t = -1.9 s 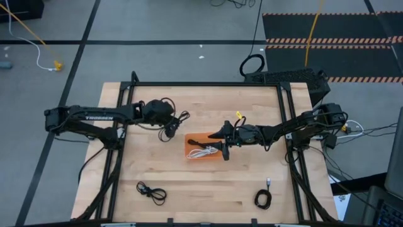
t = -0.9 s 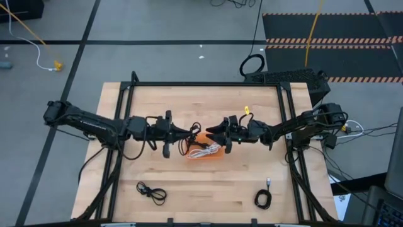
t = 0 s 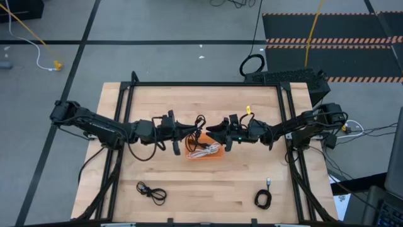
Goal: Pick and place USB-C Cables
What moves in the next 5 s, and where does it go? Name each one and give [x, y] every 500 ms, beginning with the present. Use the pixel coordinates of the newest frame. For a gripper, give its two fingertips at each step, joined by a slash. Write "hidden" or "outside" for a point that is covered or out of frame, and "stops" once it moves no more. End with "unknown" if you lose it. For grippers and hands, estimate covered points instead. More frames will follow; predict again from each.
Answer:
long black cable bundle: [195, 134] [196, 132] [201, 123] [206, 122] [209, 122] [209, 126] [210, 129] [209, 135] [205, 140] stops
robot's left gripper: [196, 128]/[196, 128] [197, 126]/[197, 126] [202, 118]/[202, 118] [206, 117]/[206, 117] [209, 118]/[210, 119] [208, 116]/[211, 123] [192, 104]/[198, 114] [177, 112]/[182, 121] [178, 116]/[182, 126] stops
robot's right gripper: [206, 133]/[206, 128] [206, 132]/[206, 127] [206, 131]/[206, 126] [206, 128]/[206, 124] [206, 126]/[206, 125] [206, 126]/[206, 126] [209, 125]/[209, 125] [208, 142]/[208, 141] [207, 147]/[207, 145] [208, 149]/[208, 143] [207, 146]/[208, 140]

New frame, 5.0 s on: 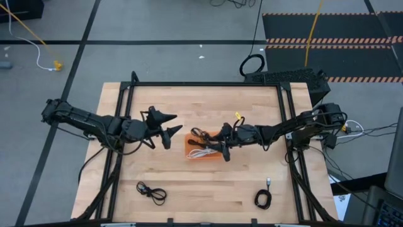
long black cable bundle: [204, 138] [205, 137] [207, 138] [206, 145] [205, 151] stops
robot's right gripper: [207, 146]/[208, 140] [206, 149]/[207, 143] [207, 155]/[207, 148] [213, 164]/[211, 160] [209, 153]/[208, 147] [214, 151]/[212, 143] [228, 181]/[227, 175] [250, 205]/[252, 200] [259, 200]/[260, 192] [262, 194]/[261, 185] [262, 198]/[260, 189]

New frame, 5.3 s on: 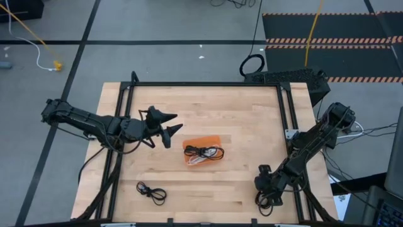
round coiled black cable: [263, 197] [261, 196] [251, 195] [230, 185] [216, 161] [210, 138] [208, 129] [208, 126] [209, 122] stops
robot's left gripper: [178, 116]/[183, 124] [178, 116]/[183, 124] [178, 116]/[183, 124] [179, 116]/[183, 126] [180, 124]/[184, 135] [189, 131]/[191, 142] [191, 130]/[194, 141] [195, 120]/[200, 133] [201, 122]/[206, 134] [204, 127]/[204, 130] [204, 130]/[205, 131]
robot's right gripper: [262, 197]/[259, 188] [260, 193]/[259, 187] [251, 197]/[250, 195] [226, 183]/[225, 182] [213, 152]/[213, 151] [209, 130]/[209, 128] [209, 123]/[209, 121] [209, 120]/[210, 118] [210, 119]/[210, 118] [209, 123]/[210, 121] [209, 124]/[210, 118]

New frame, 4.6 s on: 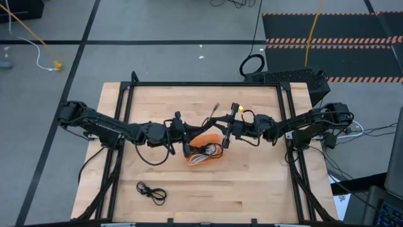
round coiled black cable: [209, 121] [209, 122] [209, 123] [208, 124] [202, 145] [199, 149] [196, 148] [194, 148] stops
robot's left gripper: [204, 128]/[204, 129] [204, 130]/[205, 131] [204, 131]/[204, 131] [204, 131]/[205, 132] [198, 151]/[198, 152] [195, 154]/[195, 155] [194, 154]/[194, 155] [192, 151]/[193, 154] [191, 158]/[191, 161] [177, 177]/[177, 180] [167, 187]/[168, 190]
robot's right gripper: [209, 123]/[210, 121] [208, 126]/[210, 119] [209, 125]/[210, 119] [214, 129]/[216, 118] [225, 135]/[227, 125] stops

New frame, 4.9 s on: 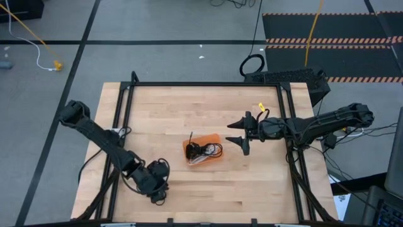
bow-shaped black cable bundle: [152, 193] [152, 193] [151, 193] [151, 193] [150, 192] [152, 194] [152, 195] [152, 194] [157, 193] [171, 183] [187, 165]
robot's left gripper: [168, 186]/[169, 189] [162, 191]/[162, 194] [159, 188]/[161, 194] [152, 189]/[157, 196] [150, 182]/[155, 190] [154, 185]/[158, 192] [157, 190]/[159, 196] [157, 190]/[160, 196] [161, 191]/[161, 191] [174, 184]/[174, 184] [192, 163]/[192, 163]

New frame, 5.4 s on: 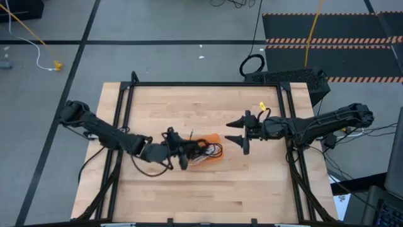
bow-shaped black cable bundle: [195, 146] [198, 131] [200, 127] [200, 129] [202, 134] [206, 135] [208, 120] [214, 120] [219, 120] [224, 120] [227, 119]
robot's left gripper: [197, 143]/[197, 143] [200, 126]/[200, 126] [201, 122]/[201, 122] [202, 124]/[202, 124] [204, 129]/[204, 129] [208, 130]/[208, 130] [208, 115]/[208, 116] [217, 114]/[217, 114] [222, 118]/[222, 118] [223, 119]/[223, 120] [224, 125]/[225, 128]
robot's right gripper: [225, 136]/[227, 126] [225, 132]/[226, 122] [225, 131]/[226, 120] [227, 136]/[225, 126] [227, 140]/[225, 130] [227, 141]/[225, 131] [227, 138]/[225, 127] [226, 134]/[225, 123] [219, 131]/[220, 120] [218, 124]/[219, 121] [218, 126]/[218, 125]

